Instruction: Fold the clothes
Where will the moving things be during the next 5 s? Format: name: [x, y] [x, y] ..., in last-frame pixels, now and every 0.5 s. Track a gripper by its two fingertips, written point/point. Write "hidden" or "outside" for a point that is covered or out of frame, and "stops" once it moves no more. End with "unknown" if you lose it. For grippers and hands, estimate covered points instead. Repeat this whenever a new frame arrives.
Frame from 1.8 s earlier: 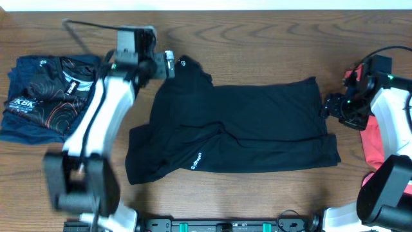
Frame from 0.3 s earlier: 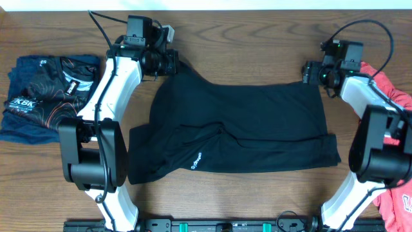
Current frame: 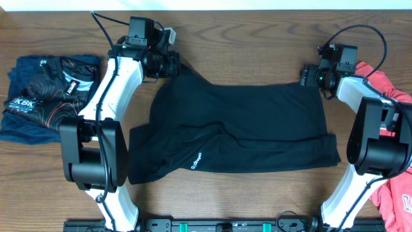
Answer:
black polo shirt: [229, 127] [229, 127] [229, 127] [229, 135] [229, 144] [229, 147] [229, 147] [228, 147] [229, 147] [234, 147] [229, 147]
robot's left gripper: [179, 67]/[180, 67] [179, 68]/[180, 68] [179, 68]/[180, 68] [177, 86]/[178, 86] [167, 123]/[167, 123] [162, 147]/[166, 146] [160, 141]/[171, 139] [164, 136]/[174, 134] stops
robot's right gripper: [301, 73]/[318, 75] [303, 75]/[315, 77] [311, 79]/[311, 79] [321, 90]/[321, 90] [342, 122]/[342, 122] [342, 133]/[346, 134] [336, 134]/[353, 138] [319, 141]/[338, 147] [322, 143]/[322, 143] [339, 130]/[339, 130] [285, 131]/[285, 131]

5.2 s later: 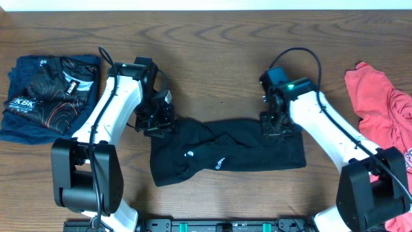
black polo shirt: [224, 148] [224, 148] [224, 148] [224, 148] [224, 147] [225, 146] [229, 145] [205, 139] [197, 135] [203, 135] [201, 135]
robot's left gripper: [164, 136]/[174, 135] [164, 136]/[174, 135] [164, 136]/[174, 135] [163, 137]/[174, 136] [160, 148]/[181, 144] [171, 160]/[193, 157] [183, 155]/[185, 154] [157, 144]/[157, 144] [159, 114]/[160, 114] [198, 143]/[205, 147] [163, 110]/[175, 110]
robot's right gripper: [273, 133]/[275, 133] [254, 136]/[266, 134] [271, 132]/[282, 132] [246, 157]/[256, 154] [259, 126]/[277, 123] [263, 125]/[281, 122] [263, 125]/[282, 123] [280, 122]/[299, 121] [296, 120]/[316, 121] stops

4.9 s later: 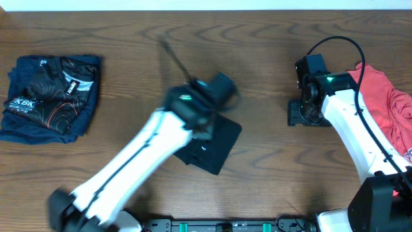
black polo shirt: [201, 135] [200, 135] [200, 136] [201, 136] [202, 137] [202, 141] [203, 148] [206, 147] [207, 147] [209, 148] [181, 137]
robot's left gripper: [178, 119]/[190, 121] [153, 111]/[164, 109] [201, 135]/[209, 134] [221, 148]/[230, 150] [170, 107]/[179, 106] [174, 117]/[183, 116] [167, 151]/[175, 150] [170, 136]/[188, 135] [173, 113]/[198, 121] [194, 134]/[209, 139] [188, 119]/[189, 120]
robot's right gripper: [293, 120]/[315, 121] [293, 121]/[315, 122] [293, 122]/[315, 122] [298, 122]/[320, 123] [267, 116]/[282, 114] [228, 133]/[237, 128] [220, 152]/[229, 150] [238, 107]/[250, 104] [249, 103]/[267, 98] [255, 103]/[274, 98] [263, 106]/[282, 101]

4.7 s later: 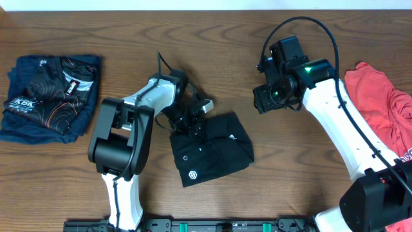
black polo shirt: [211, 148] [161, 130] [110, 112] [59, 94] [51, 95] [48, 95] stops
robot's left gripper: [203, 139]/[204, 139] [159, 91]/[160, 91] [71, 61]/[73, 61] [14, 93]/[43, 72] [30, 67]/[61, 48] [133, 90]/[165, 90] [103, 116]/[145, 123] [106, 148]/[146, 155] [107, 154]/[147, 161] stops
robot's right gripper: [256, 104]/[275, 99] [272, 104]/[291, 100] [280, 102]/[300, 100] [281, 104]/[300, 101] [279, 100]/[300, 98] [273, 77]/[305, 78] [294, 91]/[333, 91] [303, 150]/[342, 150] [310, 143]/[350, 146] [315, 127]/[355, 128] [300, 131]/[336, 129]

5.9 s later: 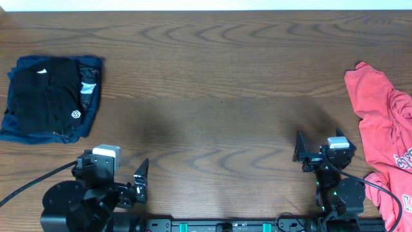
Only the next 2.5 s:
robot's left gripper: [107, 154]/[147, 161] [120, 132]/[156, 141] [122, 128]/[156, 134] stops

